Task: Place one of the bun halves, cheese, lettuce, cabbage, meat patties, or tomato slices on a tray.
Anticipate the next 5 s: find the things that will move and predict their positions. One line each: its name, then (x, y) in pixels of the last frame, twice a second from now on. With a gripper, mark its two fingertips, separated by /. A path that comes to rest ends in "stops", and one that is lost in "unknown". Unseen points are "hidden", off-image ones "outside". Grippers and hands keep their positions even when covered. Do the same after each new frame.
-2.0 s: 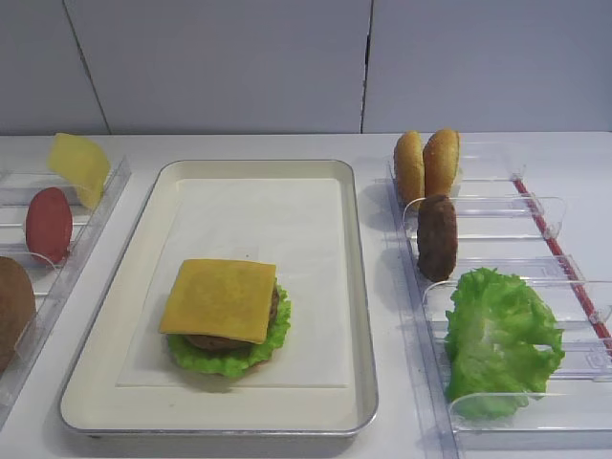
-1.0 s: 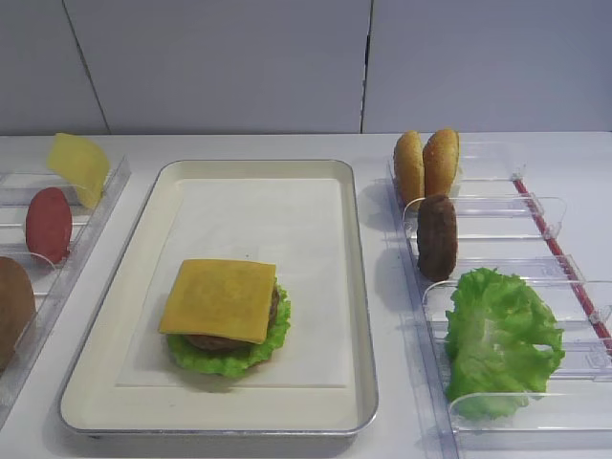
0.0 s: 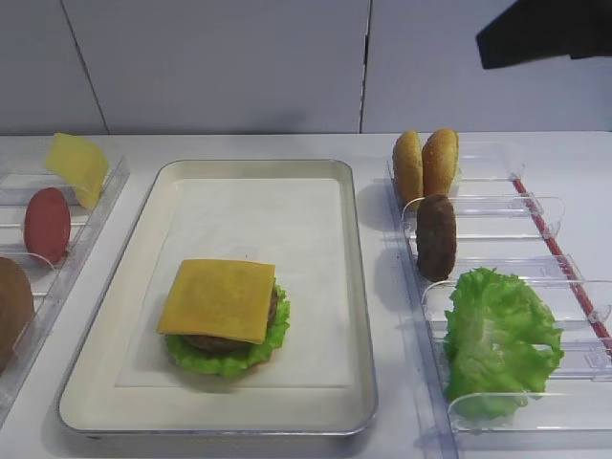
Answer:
sesame top bun: (409, 169) (409, 169) (409, 169) (409, 169) (409, 169) (410, 158) (412, 118) (423, 93) (447, 95) (436, 151) (283, 207)
robot's right gripper: (493, 49)/(555, 42) (407, 58)/(475, 47) (381, 93)/(428, 83) (385, 136)/(427, 127) (383, 151)/(422, 142) (389, 155)/(415, 150) (390, 146)/(414, 141) (409, 28)/(439, 28) (438, 49)/(469, 58) (430, 108)/(458, 126) (261, 154)/(283, 173)

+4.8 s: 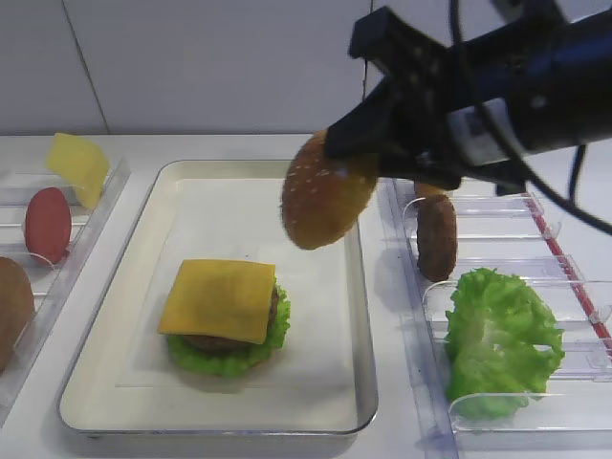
sesame top bun: (329, 188) (236, 227) (219, 262) (212, 278) (215, 282) (226, 286) (228, 291) stops
robot's right gripper: (327, 142)/(353, 160) (231, 189)/(251, 207) (208, 224)/(226, 241) (212, 238)/(230, 254) (211, 246)/(229, 262) (215, 255)/(256, 280) (215, 258)/(257, 279) (235, 235)/(280, 240) (315, 122)/(364, 97) outside outside

